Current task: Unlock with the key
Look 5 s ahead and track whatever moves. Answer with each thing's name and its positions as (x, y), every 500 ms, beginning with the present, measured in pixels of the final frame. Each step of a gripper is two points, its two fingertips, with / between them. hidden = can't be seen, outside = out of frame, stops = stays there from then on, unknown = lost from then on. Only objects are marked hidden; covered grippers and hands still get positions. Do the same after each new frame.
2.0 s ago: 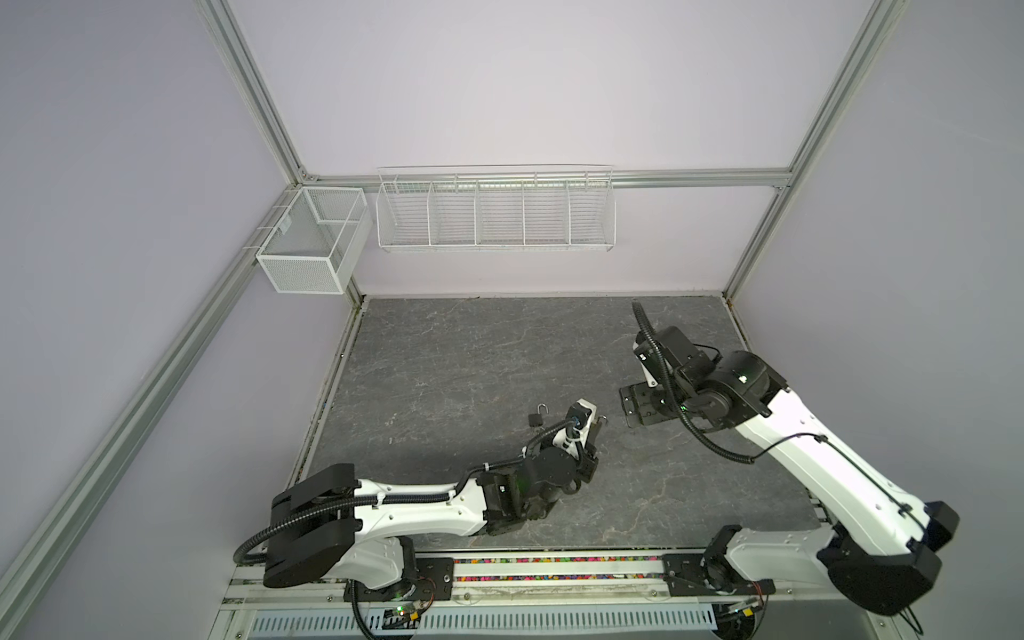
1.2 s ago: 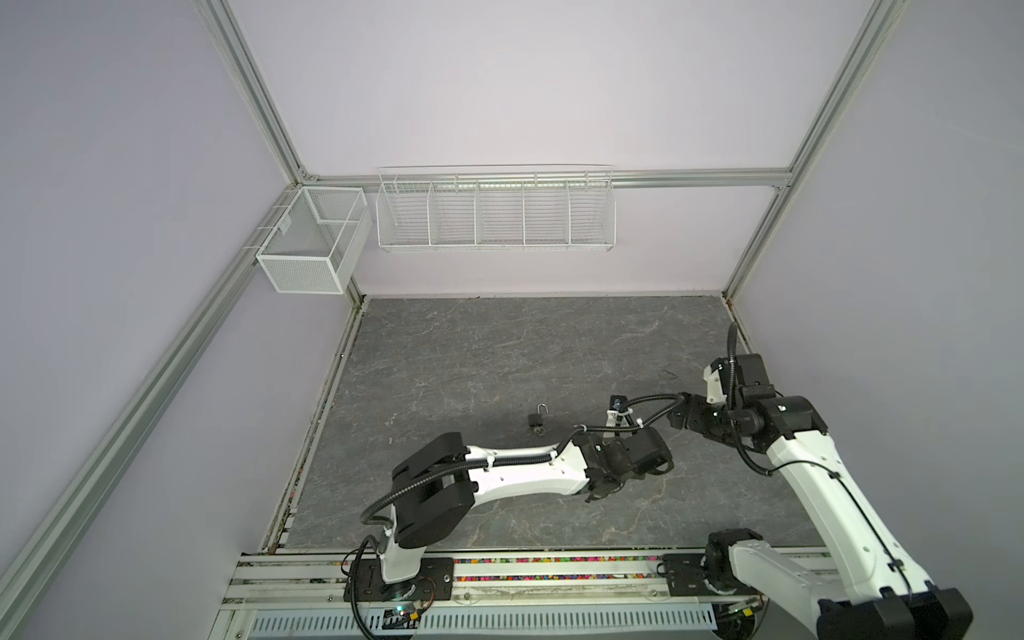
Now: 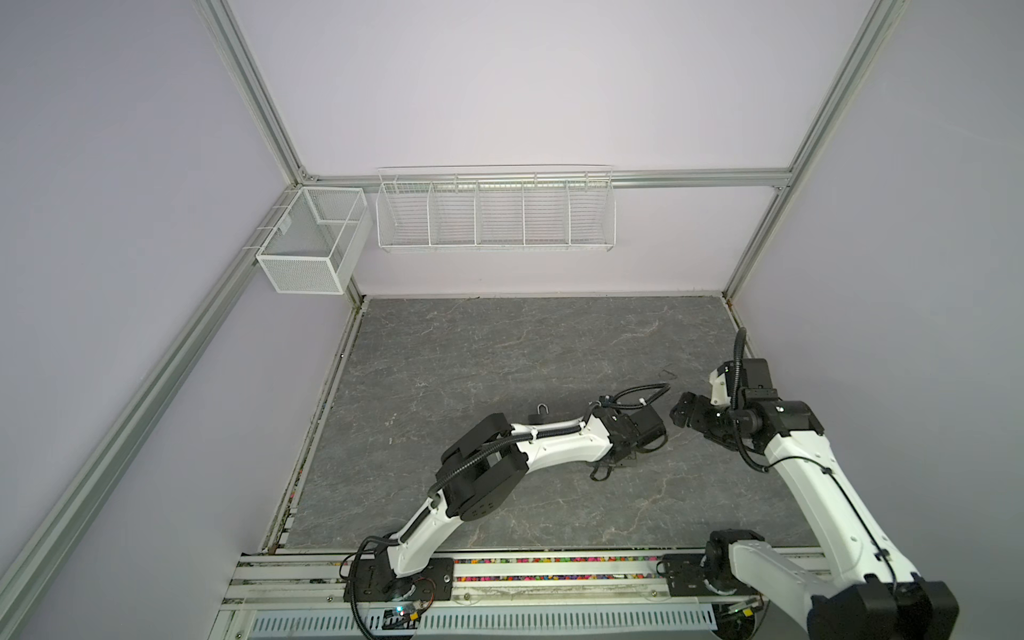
robot's left gripper: (605, 456)/(616, 456) (596, 454)/(619, 453) (560, 430)/(586, 429) (475, 425)/(500, 418) (415, 434)/(438, 422) (398, 453)/(422, 438) (393, 460)/(418, 444) (387, 460)/(411, 443) (389, 459)/(413, 442) stops
robot's right gripper: (673, 412)/(707, 427) (669, 410)/(703, 424) (644, 414)/(679, 421) (573, 448)/(610, 442) (490, 476)/(527, 466) (474, 486)/(495, 481) (473, 485)/(487, 481) (474, 484)/(485, 481) (479, 483)/(486, 481) (482, 487)/(489, 485) (489, 492)/(496, 490)

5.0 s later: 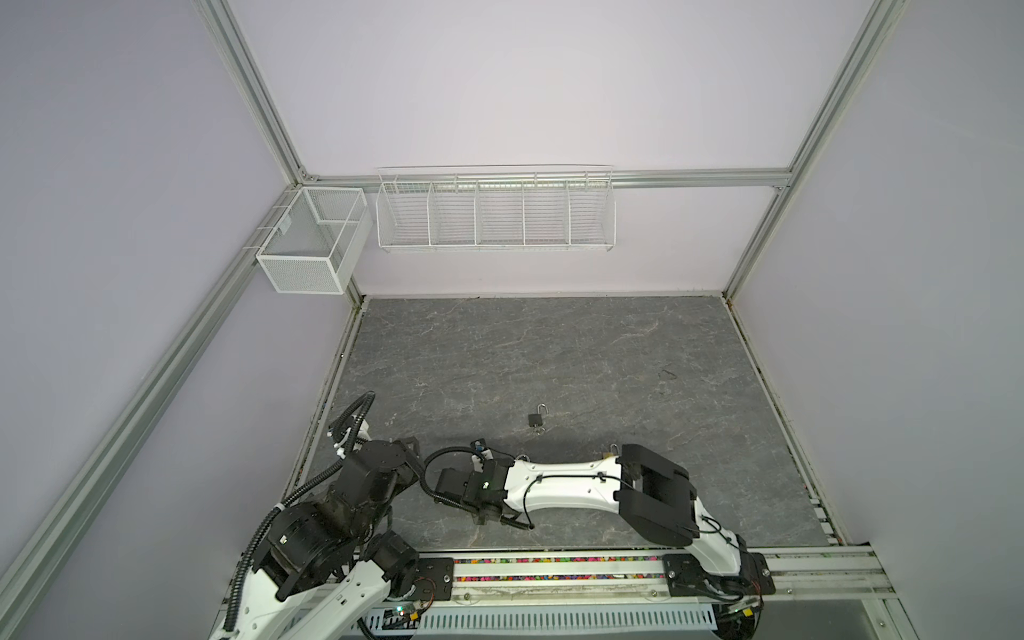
small silver key: hidden hidden hidden hidden hidden (566, 414) (562, 405) (560, 396) (562, 394) stops
robot's left gripper: (394, 457)/(417, 441) (399, 455)/(422, 439) (404, 454)/(426, 438) (406, 453)/(428, 437) (428, 441)/(450, 423) (504, 429)/(522, 412) (547, 412)/(555, 389) (561, 391)/(563, 371) (559, 382)/(560, 373) stops
robot's right gripper: (488, 492)/(496, 490) (493, 494)/(501, 491) (498, 497)/(502, 495) (501, 494)/(502, 493) (514, 466)/(515, 466) (568, 418)/(569, 418) (566, 400)/(567, 399) (565, 392)/(566, 391) stops

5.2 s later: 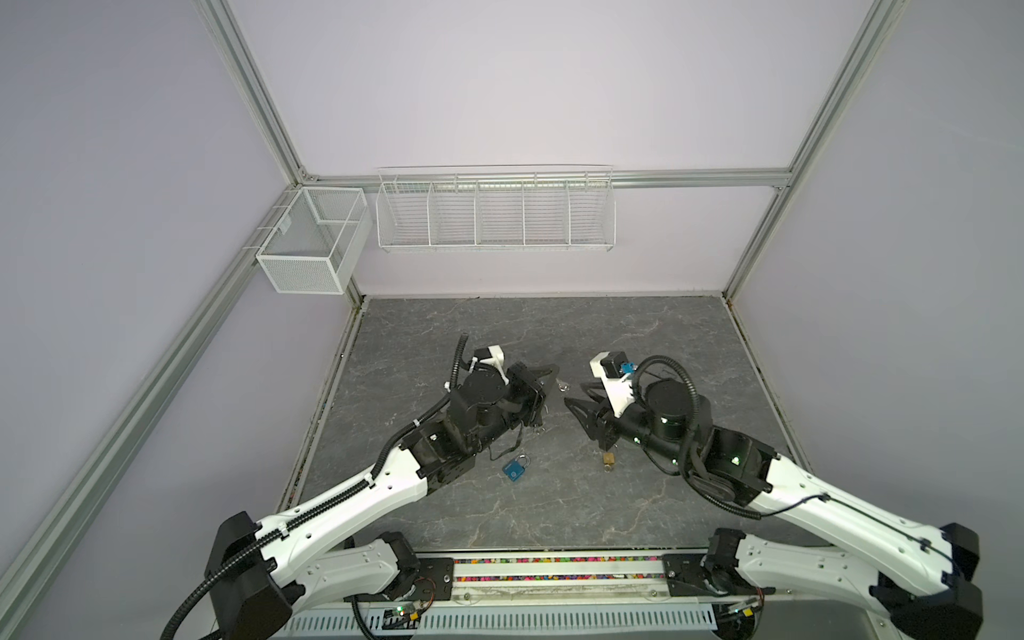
small silver key: (562, 384) (572, 367) (592, 363) (600, 359) (605, 355) (606, 355) (602, 357) (603, 358) (606, 383) (598, 442) (595, 454)
robot's left gripper: (556, 369)/(557, 367) (566, 341)/(567, 340) (593, 342)/(594, 343) (606, 337)/(607, 338) (609, 338)/(611, 338) (609, 337)/(610, 337) (607, 335)/(608, 335) (603, 335)/(610, 337) (532, 356)/(553, 356) (500, 443)/(529, 440) (500, 457)/(533, 457)
robot's right gripper: (570, 398)/(585, 385) (608, 393)/(624, 379) (609, 393)/(615, 386) (606, 375)/(606, 368) (607, 368)/(606, 364) (608, 363)/(608, 360) (604, 363)/(604, 363) (607, 363)/(607, 362) (611, 395)/(611, 394) (601, 450)/(602, 450) (597, 461)/(598, 461)

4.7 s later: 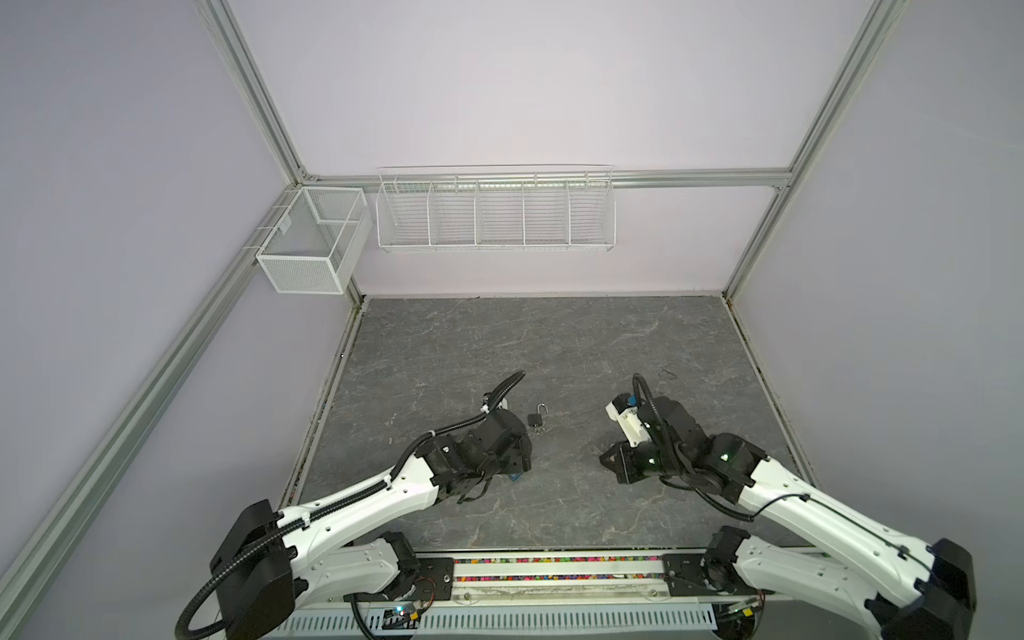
blue padlock: (514, 467) hidden hidden hidden hidden hidden hidden hidden hidden (558, 394) (557, 395)
small silver key: (597, 451) (594, 456) (594, 453) (595, 450) (596, 448) (597, 447) (601, 445) (603, 446) (595, 444) (580, 434) (573, 421)
robot's left gripper: (499, 450)/(530, 447) (501, 458)/(536, 461) (510, 465)/(542, 468) (518, 477)/(546, 479) (519, 476)/(542, 474) (521, 476)/(538, 473) (524, 474)/(539, 471) (531, 441)/(546, 436) (545, 407)/(558, 399) (556, 401)/(567, 392) (554, 402)/(564, 392)
robot's right gripper: (600, 457)/(601, 456) (597, 461)/(598, 460) (597, 458)/(598, 458) (601, 456)/(601, 456) (601, 455)/(602, 454) (602, 452)/(602, 451) (604, 452)/(605, 452) (613, 449)/(614, 449) (597, 456)/(598, 456) (587, 433)/(588, 433) (576, 422)/(577, 421)

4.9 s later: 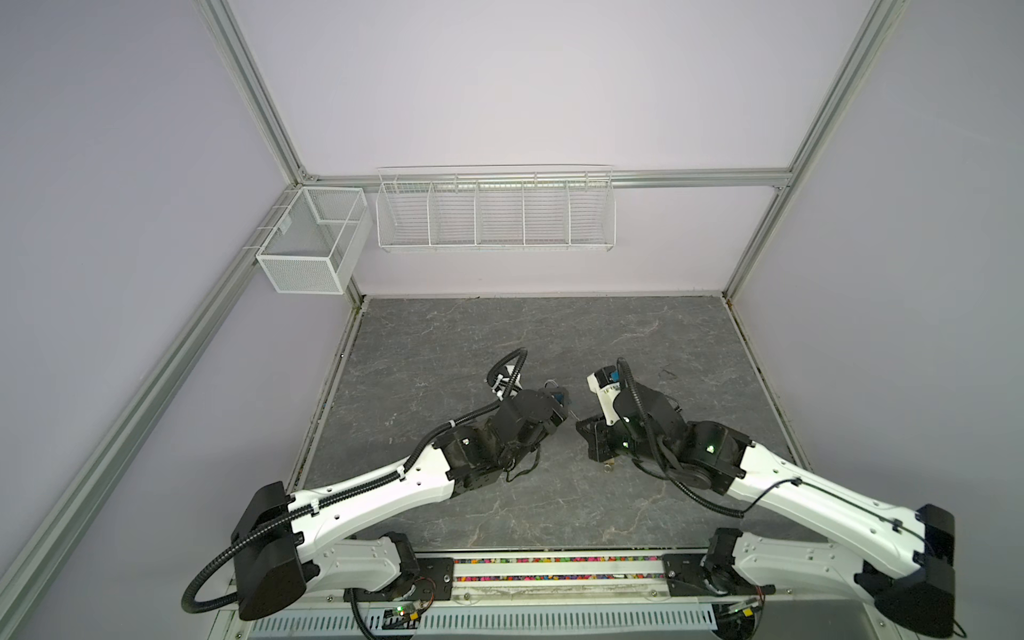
blue padlock: (557, 395) (557, 395) (557, 395) (558, 397) (562, 391) (566, 384) (567, 373) (566, 375) (560, 378) (577, 400) (594, 415)
small silver key: (574, 422) (568, 418) (566, 416) (566, 414) (570, 407) (574, 398) (576, 389) (574, 392) hidden hidden hidden
robot's left gripper: (554, 402)/(564, 392) (553, 402)/(564, 392) (554, 403)/(564, 393) (557, 406)/(568, 396) (562, 399)/(573, 390) (567, 388)/(576, 381) (570, 376)/(578, 372) (566, 376)/(575, 374) (554, 384)/(568, 386) (573, 401)/(590, 409) (588, 411)/(605, 420)
robot's right gripper: (578, 423)/(579, 423) (573, 419)/(574, 418) (572, 417)/(573, 417) (570, 413)/(571, 413) (573, 407)/(574, 407) (576, 401)/(577, 400) (579, 393)/(579, 393) (577, 394)/(577, 394) (597, 401)/(611, 394) (604, 400)/(633, 389) (606, 399)/(643, 389)

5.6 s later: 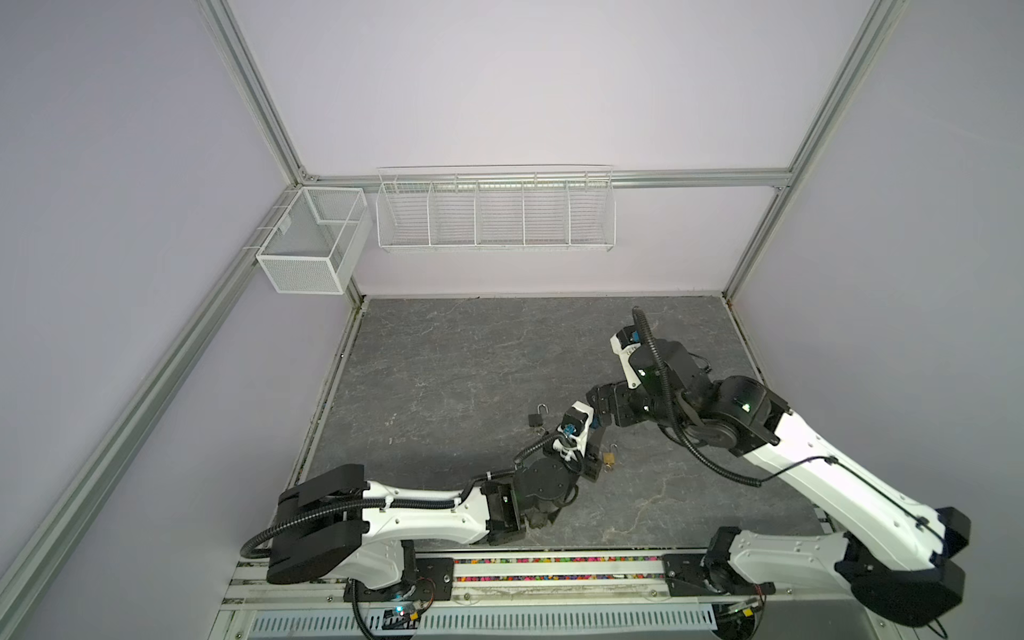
robot's right gripper: (590, 393)/(631, 383) (593, 386)/(636, 376) (601, 385)/(645, 375) (609, 396)/(652, 382) (614, 392)/(658, 377) (603, 386)/(646, 370) (597, 386)/(639, 371) (604, 387)/(646, 371) (612, 389)/(654, 373) (619, 401)/(660, 384) (632, 403)/(673, 387)

